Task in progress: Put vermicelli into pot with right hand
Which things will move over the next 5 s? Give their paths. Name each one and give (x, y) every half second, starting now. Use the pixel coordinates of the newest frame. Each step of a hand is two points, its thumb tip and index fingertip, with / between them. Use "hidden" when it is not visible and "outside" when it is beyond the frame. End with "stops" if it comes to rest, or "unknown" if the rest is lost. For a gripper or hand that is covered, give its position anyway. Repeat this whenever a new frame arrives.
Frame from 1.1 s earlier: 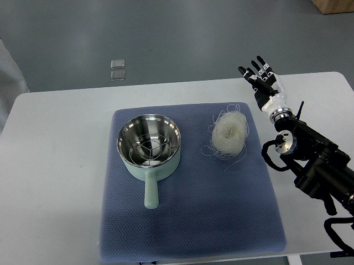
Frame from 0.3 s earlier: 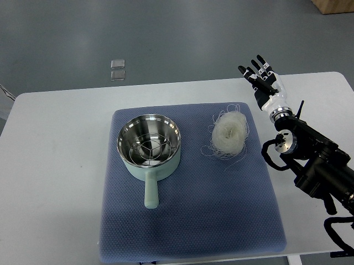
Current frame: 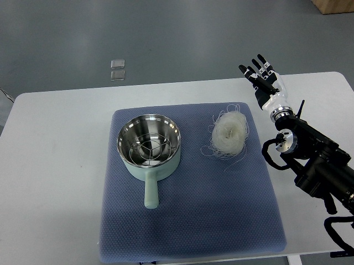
white vermicelli bundle: (229, 133) (229, 133) (229, 133) (229, 133) (229, 133) (228, 134) (228, 135) (227, 136) (224, 129) (208, 97) (163, 90)
white and black robot hand: (240, 66)/(259, 55) (241, 67)/(260, 56) (234, 65)/(253, 41) (239, 98)/(233, 76) (243, 132)/(212, 111) (243, 140)/(210, 121) (241, 142)/(212, 125) (239, 144)/(215, 128) (233, 135)/(214, 120) (219, 103)/(198, 87) (176, 96)/(152, 80)

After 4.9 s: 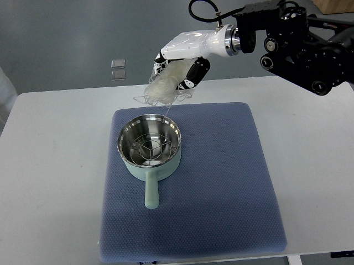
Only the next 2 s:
white vermicelli bundle: (168, 82) (144, 127) (141, 138) (144, 141) (147, 144)
white and black robot hand: (181, 87)/(157, 71) (157, 130)/(132, 116) (162, 113)/(145, 90) (174, 80)/(168, 47) (186, 47)/(191, 3)

